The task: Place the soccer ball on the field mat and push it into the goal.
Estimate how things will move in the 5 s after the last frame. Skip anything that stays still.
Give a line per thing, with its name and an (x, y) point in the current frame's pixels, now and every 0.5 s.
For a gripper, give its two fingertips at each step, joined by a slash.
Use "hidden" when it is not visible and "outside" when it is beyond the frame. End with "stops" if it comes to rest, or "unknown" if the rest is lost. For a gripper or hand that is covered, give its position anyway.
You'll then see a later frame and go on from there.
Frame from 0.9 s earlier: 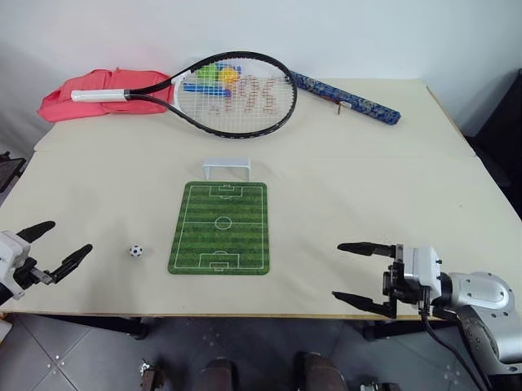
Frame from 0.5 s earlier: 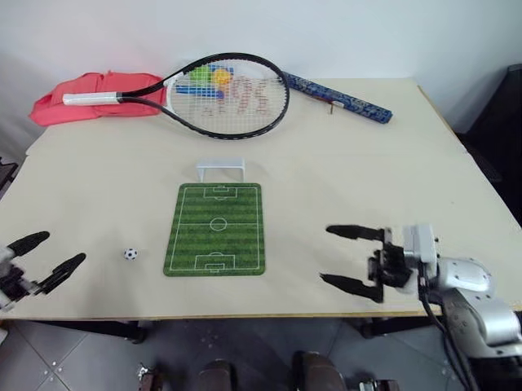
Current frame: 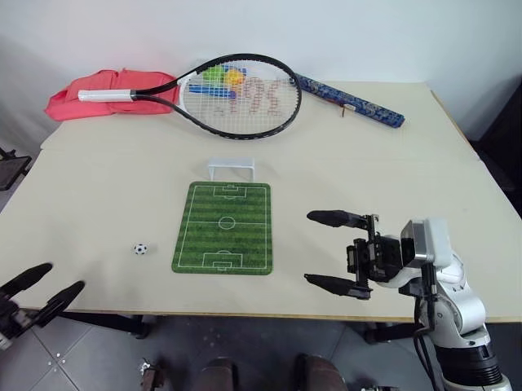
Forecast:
small black and white soccer ball: (140, 248) (134, 253) (136, 252) (211, 250) (225, 258) (223, 257) (221, 254) (221, 254) (221, 254) (222, 222) (221, 186)
left gripper: (52, 265)/(84, 283) (122, 239)/(146, 258) (139, 246)/(148, 253) (217, 242)/(220, 257) (231, 252)/(232, 266) (232, 248)/(235, 273) (228, 239)/(232, 271) (173, 279)/(175, 302) (214, 278)/(216, 283) (219, 238)/(221, 243) (202, 218)/(206, 222)
right gripper: (307, 215)/(304, 276) (315, 231)/(309, 282) (326, 242)/(319, 293) (353, 262)/(347, 313) (359, 269)/(352, 321) (352, 273)/(346, 327) (341, 270)/(337, 323) (333, 238)/(326, 290) (329, 232)/(322, 283) (342, 222)/(323, 264) (348, 213)/(321, 248)

